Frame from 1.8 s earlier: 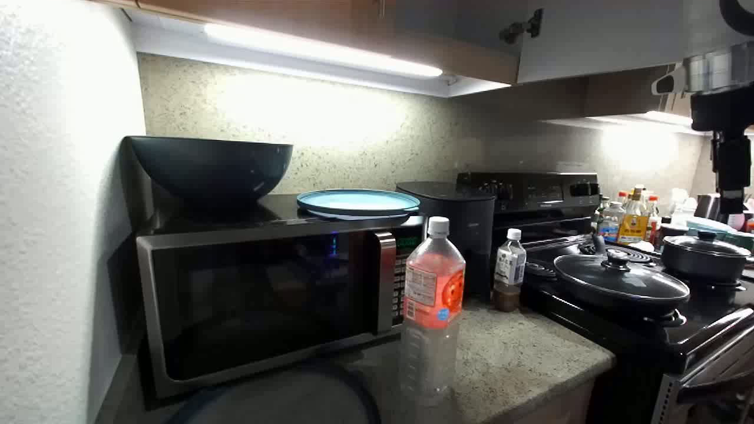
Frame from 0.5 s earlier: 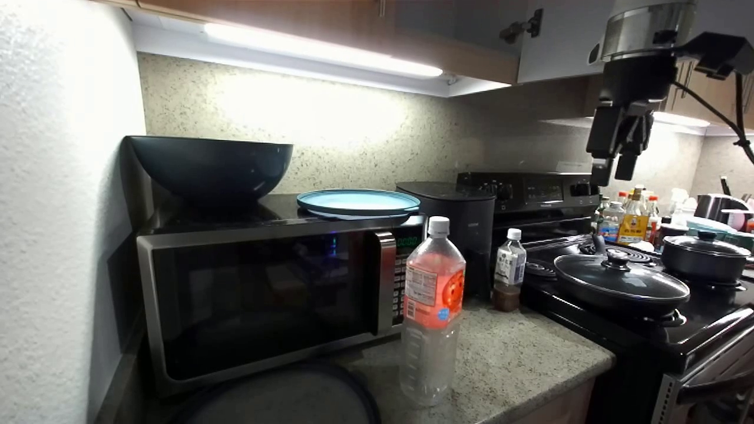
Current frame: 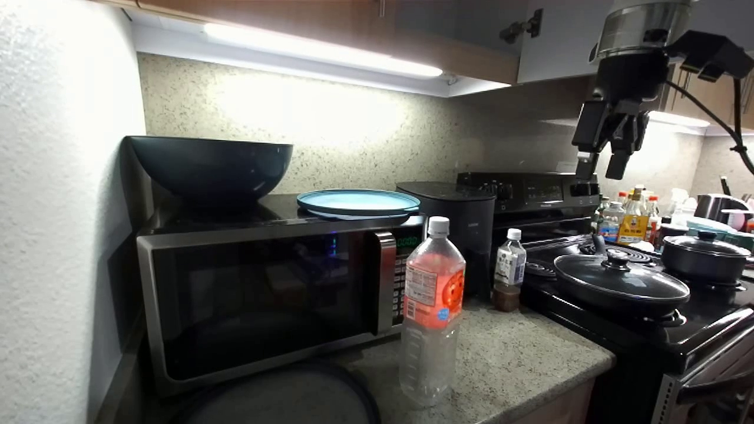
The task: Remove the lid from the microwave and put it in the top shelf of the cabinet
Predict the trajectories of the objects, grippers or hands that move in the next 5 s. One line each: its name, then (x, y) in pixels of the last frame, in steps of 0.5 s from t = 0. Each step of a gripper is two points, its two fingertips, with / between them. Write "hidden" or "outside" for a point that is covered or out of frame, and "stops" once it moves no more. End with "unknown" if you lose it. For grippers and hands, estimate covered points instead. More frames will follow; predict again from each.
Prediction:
round blue lid: (358, 201) (358, 201) (358, 201) (358, 201) (358, 201) (358, 201) (358, 201) (358, 201) (357, 201) (355, 196) (370, 151)
gripper: (614, 179)/(585, 180) (529, 185)/(490, 168) (486, 194)/(446, 177) (476, 195)/(436, 175) (437, 210)/(399, 190) (421, 204)/(386, 186) (424, 201)/(391, 184) (423, 210)/(391, 194) (413, 212)/(396, 204) (405, 193)/(401, 190) (415, 145)/(411, 141)

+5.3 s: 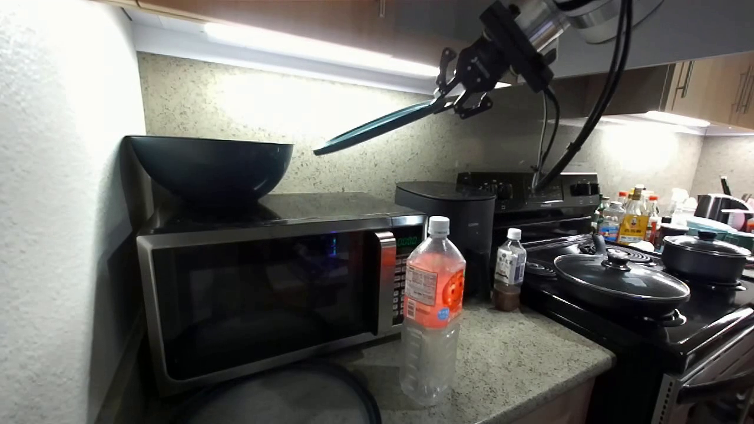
round blue lid: (379, 126) (437, 82) (487, 58) hidden hidden hidden (480, 14) (467, 3) (460, 10) (449, 19) (441, 23)
gripper: (433, 115)/(430, 111) (489, 76)/(486, 71) (537, 53)/(535, 48) (584, 2)/outside outside outside (527, 24)/(526, 21) (513, 5)/(512, 1) (506, 12)/(505, 9) (486, 30)/(485, 27) (483, 33)/(480, 25)

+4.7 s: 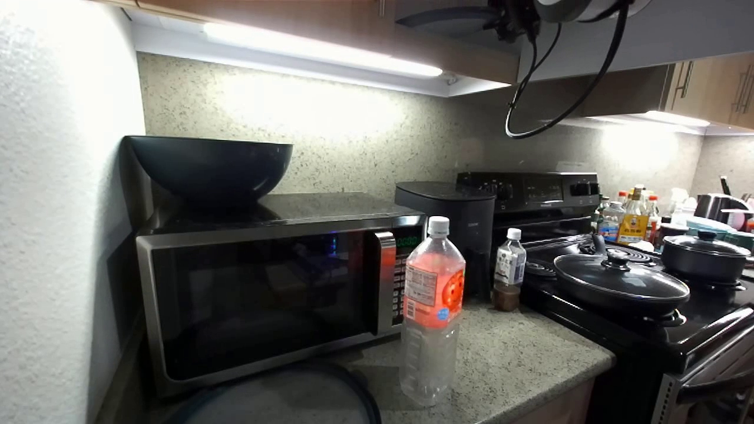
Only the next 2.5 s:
gripper: (485, 30)/(484, 26) (481, 40)/(473, 25) (478, 43)/(462, 13) (480, 41)/(463, 8) (501, 17)/outside (508, 14)/outside

